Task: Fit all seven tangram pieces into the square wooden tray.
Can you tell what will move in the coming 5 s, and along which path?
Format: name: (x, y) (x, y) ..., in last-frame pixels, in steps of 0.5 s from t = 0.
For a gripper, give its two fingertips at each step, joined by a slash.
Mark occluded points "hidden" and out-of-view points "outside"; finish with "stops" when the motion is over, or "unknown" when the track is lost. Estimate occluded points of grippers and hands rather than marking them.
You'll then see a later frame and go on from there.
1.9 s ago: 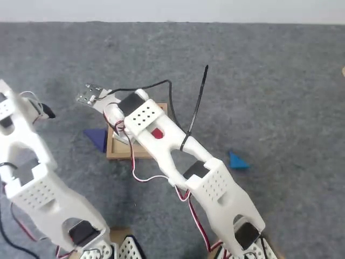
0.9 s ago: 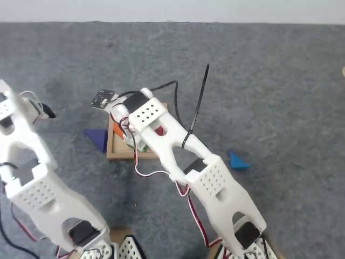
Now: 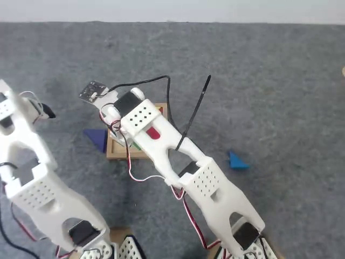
left gripper: (55, 117)/(33, 124) (55, 117)/(33, 124) (55, 117)/(33, 124) (66, 106)/(39, 112) (73, 113)/(45, 118) (79, 119)/(50, 124) (85, 126)/(56, 129) (47, 131)/(23, 139) (22, 138)/(1, 147) (23, 137)/(1, 146) (27, 137)/(4, 146)
right gripper: (133, 137)/(143, 127) (148, 128)/(157, 119) (140, 137)/(149, 127) (193, 89)/(208, 83) (206, 114)/(220, 107) (219, 139)/(232, 131) (232, 164)/(244, 156) (188, 140)/(198, 134) (156, 125)/(166, 125) (150, 122)/(160, 125) (153, 118)/(164, 120)

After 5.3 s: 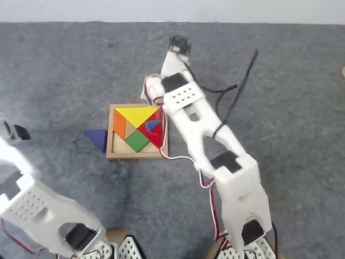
small blue triangle: (151, 125) (149, 129) (145, 136) (143, 139) (143, 140) (142, 140) (142, 140) (143, 146) (144, 152) hidden hidden
left gripper: (30, 139)/(6, 148) (32, 137)/(8, 146) (34, 136)/(10, 145) (36, 135)/(12, 144) stops
right gripper: (164, 106)/(176, 108) (152, 122)/(162, 124) (147, 128)/(157, 130) (142, 132)/(152, 133) (139, 132)/(150, 133) (138, 132)/(148, 132) (138, 125)/(148, 126) (138, 134)/(149, 133) (139, 142)/(150, 140) (139, 149)/(149, 146) (138, 156)/(148, 152)

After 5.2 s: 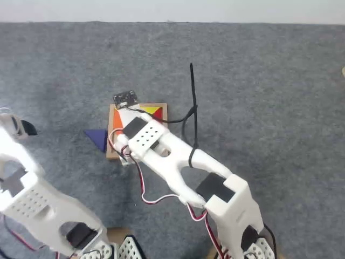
right gripper: (137, 158)/(148, 154) (151, 165)/(160, 158) (156, 169)/(164, 160) (158, 168)/(165, 159) (158, 166)/(161, 155) (156, 164)/(160, 153) (153, 161)/(157, 150) (150, 157)/(154, 147) (150, 154)/(153, 144) (149, 152)/(153, 142) (147, 153)/(150, 142)

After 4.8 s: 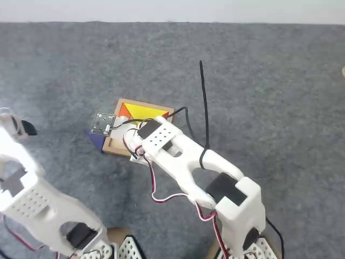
purple triangle: (98, 138) (98, 138) (98, 138) (98, 138) (98, 138) (98, 138) (98, 138) (95, 133) (93, 128) (90, 123) (90, 124)
left gripper: (37, 134)/(12, 144) (37, 134)/(12, 144) (37, 134)/(12, 144) (60, 126)/(31, 132) (99, 128)/(70, 131) (106, 140)/(81, 145) (107, 132)/(81, 138) (99, 126)/(80, 131) (91, 120)/(80, 123) (84, 113)/(79, 115) (100, 123)/(80, 125)
right gripper: (146, 154)/(149, 144) (147, 152)/(151, 141) (153, 143)/(157, 132) (223, 158)/(232, 152) (254, 170)/(265, 166) (254, 171)/(265, 167) stops

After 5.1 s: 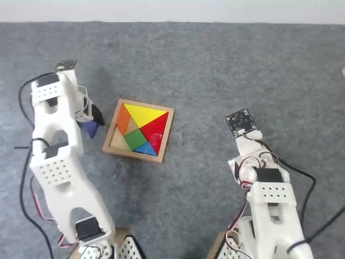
purple triangle: (90, 124) (90, 123) (90, 122) (90, 122) (90, 121) (90, 121) (91, 120) (92, 126) (92, 131) (92, 136) (91, 139)
left gripper: (103, 125)/(80, 127) (101, 119)/(79, 126) (104, 117)/(82, 127) (102, 115)/(82, 125) (92, 109)/(75, 121) (92, 110)/(75, 121) (96, 112)/(82, 123) (98, 114)/(84, 126) (100, 115)/(86, 128) (86, 109)/(74, 118) (79, 119)/(67, 115)

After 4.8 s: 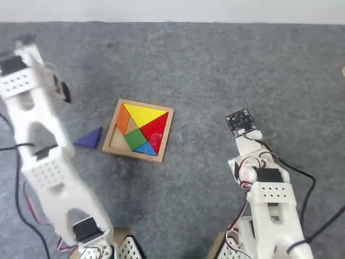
purple triangle: (91, 139) (91, 139) (91, 139) (92, 137) (87, 132) (82, 129) (84, 131) (87, 124) (74, 109) (80, 108) (80, 108)
left gripper: (70, 103)/(61, 106) (93, 143)/(76, 130) (98, 151)/(80, 135) (96, 150)/(82, 135) (88, 141)/(77, 131) (81, 132)/(73, 125) (94, 138)/(78, 125) (89, 130)/(81, 122) (71, 114)/(65, 110) (85, 113)/(78, 107) (84, 114)/(76, 108)

